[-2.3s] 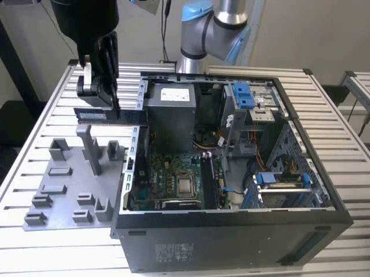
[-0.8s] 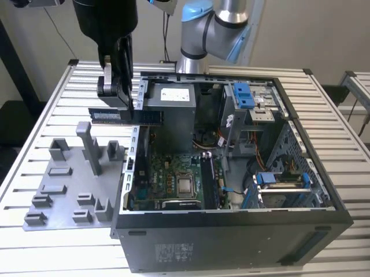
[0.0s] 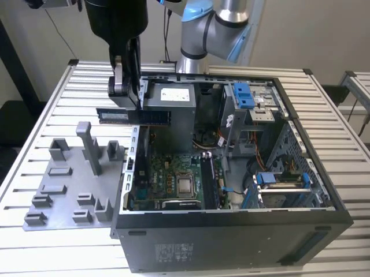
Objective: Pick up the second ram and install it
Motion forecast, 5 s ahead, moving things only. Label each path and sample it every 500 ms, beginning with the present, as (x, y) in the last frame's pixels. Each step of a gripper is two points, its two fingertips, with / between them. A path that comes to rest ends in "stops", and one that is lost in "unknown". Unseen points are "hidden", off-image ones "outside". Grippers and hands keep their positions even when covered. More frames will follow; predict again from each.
RAM stick: (134, 117) (138, 117) (143, 117) (148, 117) (152, 117) (157, 117) (162, 117) (166, 117) (169, 117) (172, 117) (175, 117)
black gripper: (134, 119)/(135, 116) (138, 119)/(140, 116) (143, 119)/(144, 116) (148, 119)/(149, 116) (152, 119)/(153, 116) (157, 119)/(158, 116) (162, 119)/(162, 116) (166, 119)/(166, 116) (169, 119)/(170, 116) (172, 119)/(173, 116) (176, 119)/(176, 116)

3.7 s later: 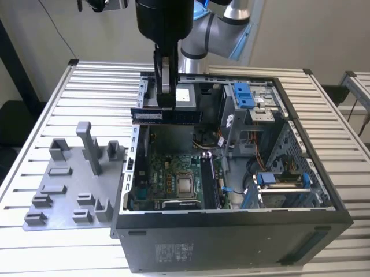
RAM stick: (167, 117) (170, 117) (173, 117) (177, 117) (180, 117) (183, 117) (187, 117) (190, 117) (194, 117) (197, 117) (201, 118)
black gripper: (167, 119)/(168, 116) (170, 119)/(171, 116) (174, 119)/(174, 116) (177, 119)/(177, 116) (180, 119)/(180, 116) (184, 119)/(184, 116) (188, 119)/(187, 116) (191, 119)/(191, 116) (195, 119)/(194, 116) (199, 119)/(198, 116) (202, 119)/(201, 116)

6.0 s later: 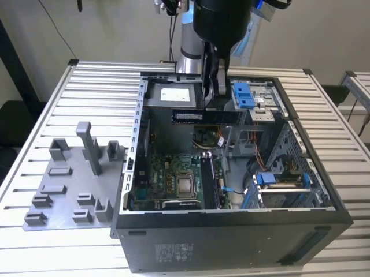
RAM stick: (207, 118) (209, 118) (212, 118) (214, 117) (217, 117) (220, 117) (222, 117) stops
black gripper: (209, 119)/(208, 116) (212, 119)/(211, 116) (214, 119)/(213, 116) (217, 119)/(216, 116) (220, 119)/(218, 116) (223, 119)/(221, 116) (225, 119)/(223, 116) stops

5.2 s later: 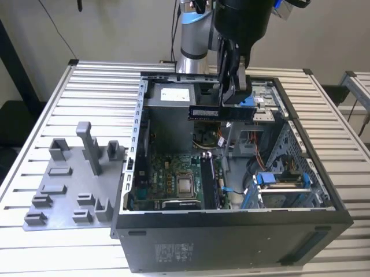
RAM stick: (222, 114) (221, 110) (221, 106) (220, 102) (222, 100) stops
black gripper: (225, 115)/(223, 112) (224, 111)/(222, 108) (223, 107)/(221, 105) (221, 103)/(220, 100) (224, 101)/(222, 99) stops

